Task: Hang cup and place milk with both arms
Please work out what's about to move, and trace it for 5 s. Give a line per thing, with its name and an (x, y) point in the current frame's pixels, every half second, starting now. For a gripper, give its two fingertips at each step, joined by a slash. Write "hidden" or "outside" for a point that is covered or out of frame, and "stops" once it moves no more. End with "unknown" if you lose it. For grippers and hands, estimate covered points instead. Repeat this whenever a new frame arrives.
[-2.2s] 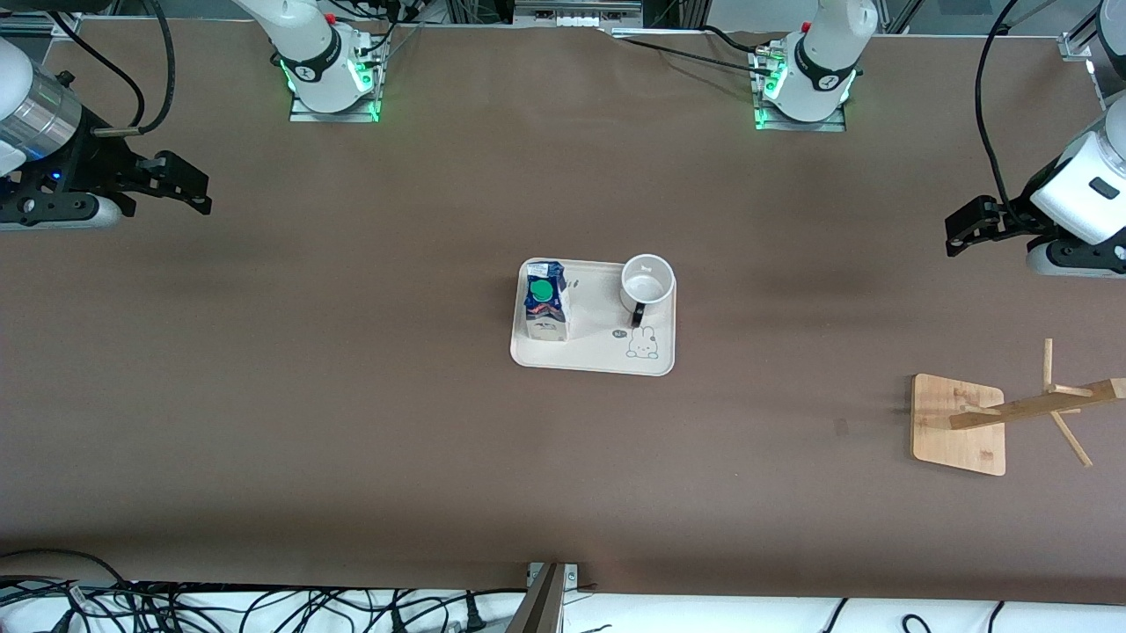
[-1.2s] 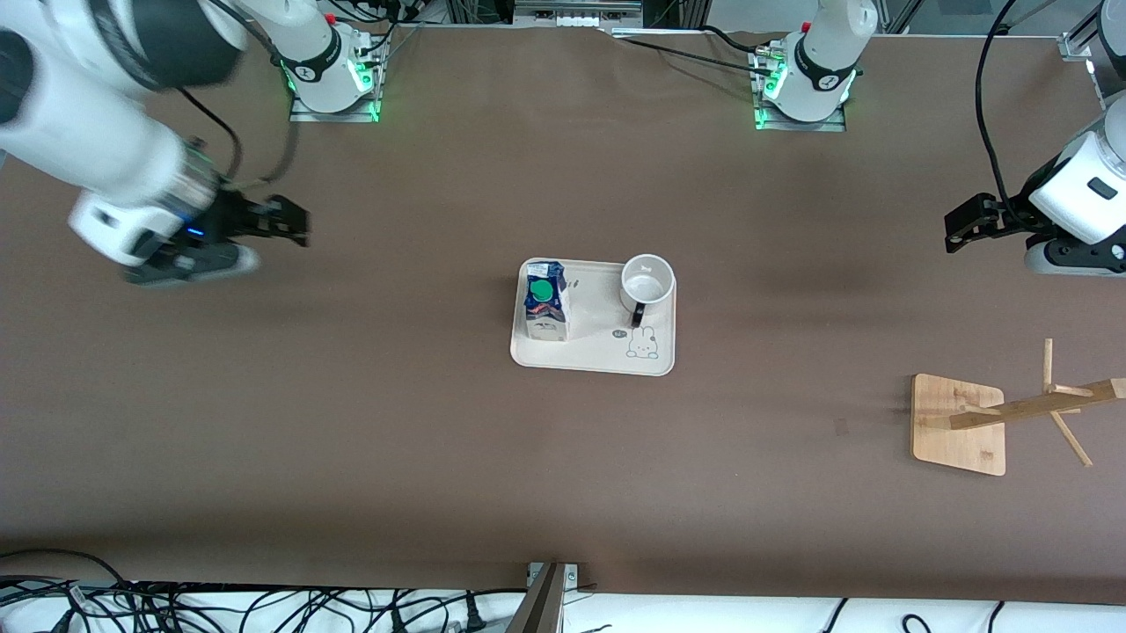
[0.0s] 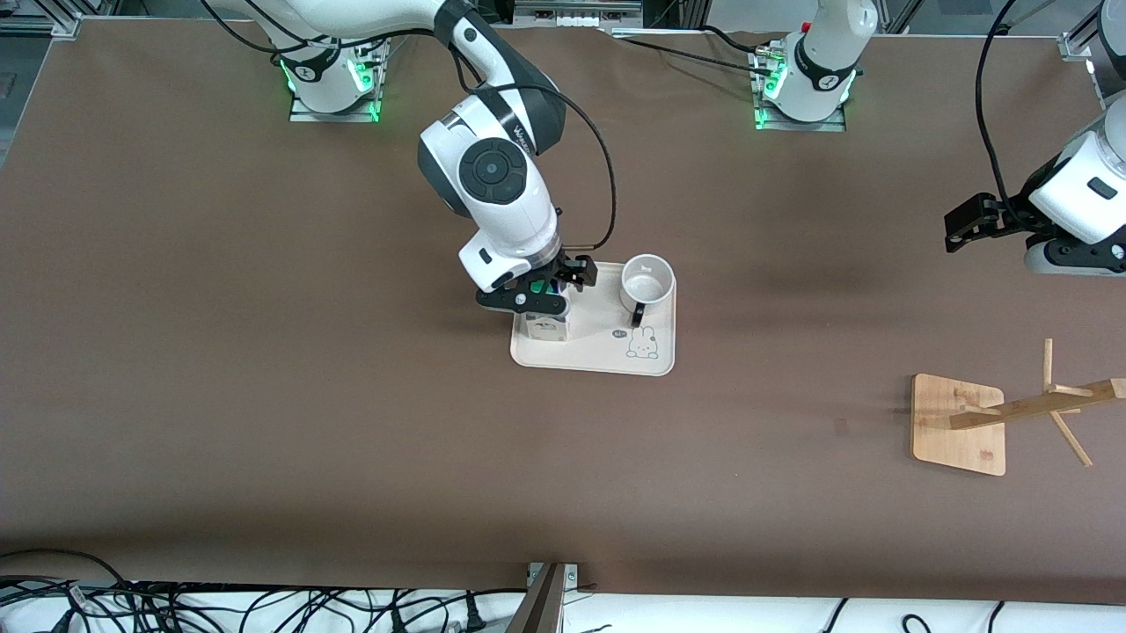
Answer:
blue and white milk carton: (545, 301) (544, 302) (542, 304) (465, 320) (357, 344) (319, 333) (314, 326) stops
robot's left gripper: (951, 245)/(1026, 248) (951, 245)/(1026, 248) (951, 245)/(1026, 248) (951, 245)/(1026, 248) (951, 245)/(1026, 248) (951, 245)/(1026, 248) (951, 245)/(1026, 248) (951, 245)/(1026, 248) (950, 245)/(1025, 248) (918, 245)/(989, 252) (911, 248)/(982, 256)
robot's right gripper: (525, 279)/(577, 285) (522, 280)/(573, 286) (533, 287)/(553, 289) (487, 297)/(498, 298) (348, 331)/(361, 329) (301, 325)/(313, 323) (281, 326)/(318, 320) (260, 325)/(311, 320) (216, 293)/(274, 286) (147, 229)/(214, 222) (142, 246)/(210, 240)

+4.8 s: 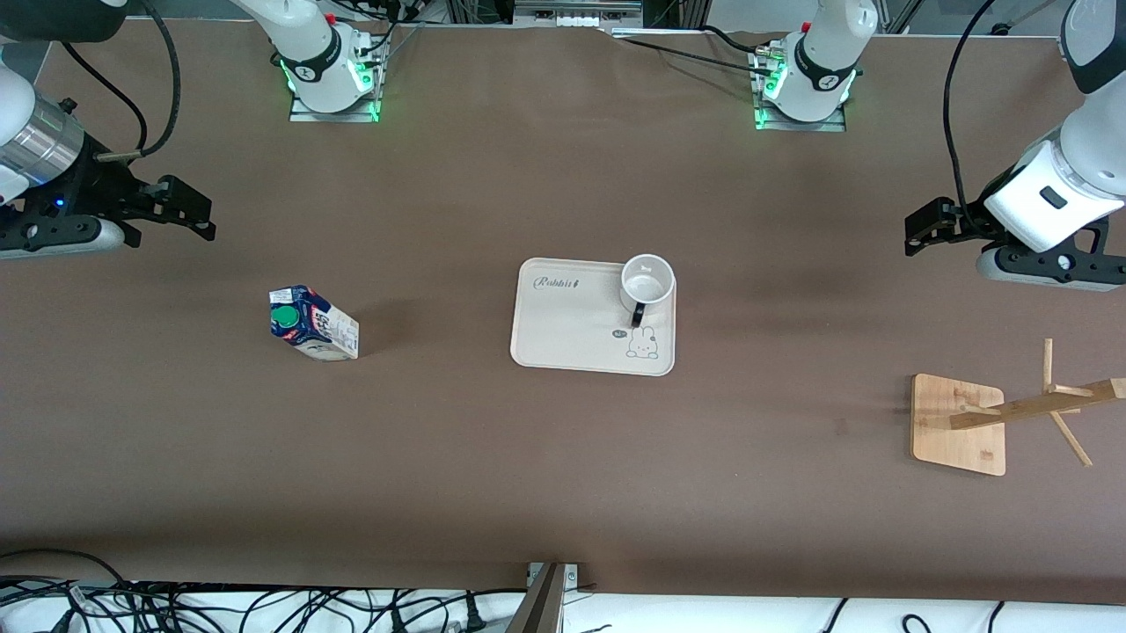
white smiley cup with black handle: (646, 285) (646, 285) (646, 285) (646, 285) (646, 285) (646, 285) (646, 285) (648, 289) (756, 309) (944, 337) (1036, 333)
robot's left gripper: (910, 249)/(981, 256) (912, 248)/(983, 256) (912, 248)/(983, 256) (870, 246)/(939, 250) (705, 269)/(765, 273) (609, 281)/(660, 281) (598, 283)/(639, 281) (618, 287)/(625, 286) (677, 311)/(680, 310) (933, 326)/(937, 326) (1008, 334)/(1012, 333)
robot's right gripper: (141, 240)/(209, 234) (133, 248)/(201, 243) (119, 248)/(191, 245) stops

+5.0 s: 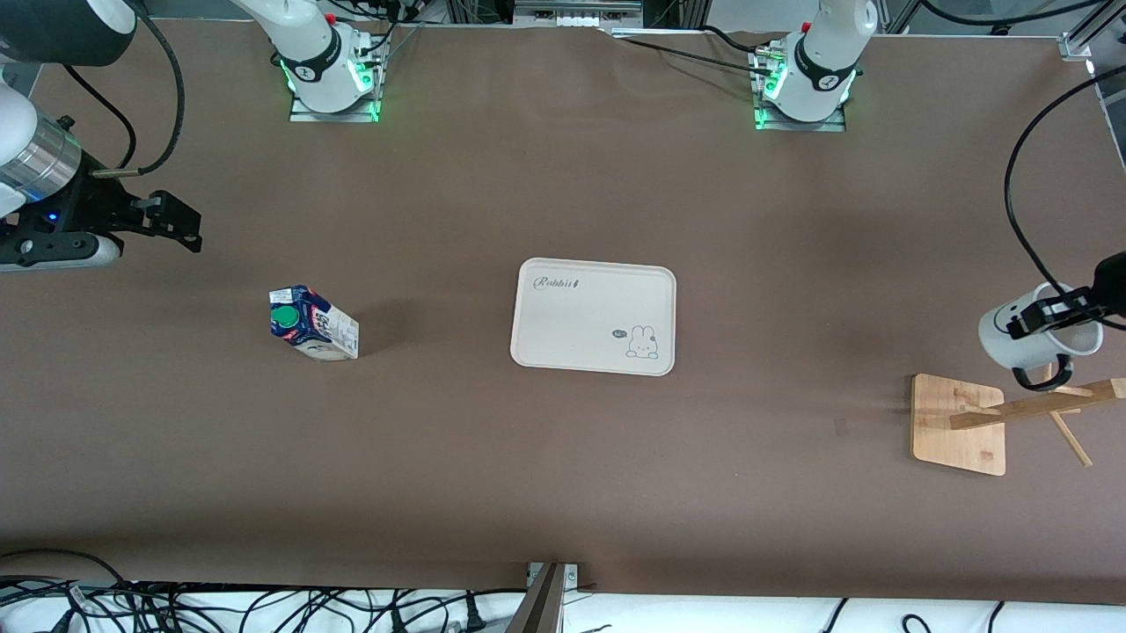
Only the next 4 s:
white smiley cup with black handle: (1036, 332) (1031, 343) (1043, 341) (1034, 373) (1031, 383) (1033, 409) stops
robot's left gripper: (1012, 332)/(1015, 331) (1006, 341)/(1009, 341) (1020, 341)/(1023, 340) (1040, 347)/(1049, 346) (1013, 334)/(1069, 334) (991, 269)/(1065, 274) (974, 218)/(1046, 217) (964, 217)/(1033, 212) (952, 232)/(1021, 230)

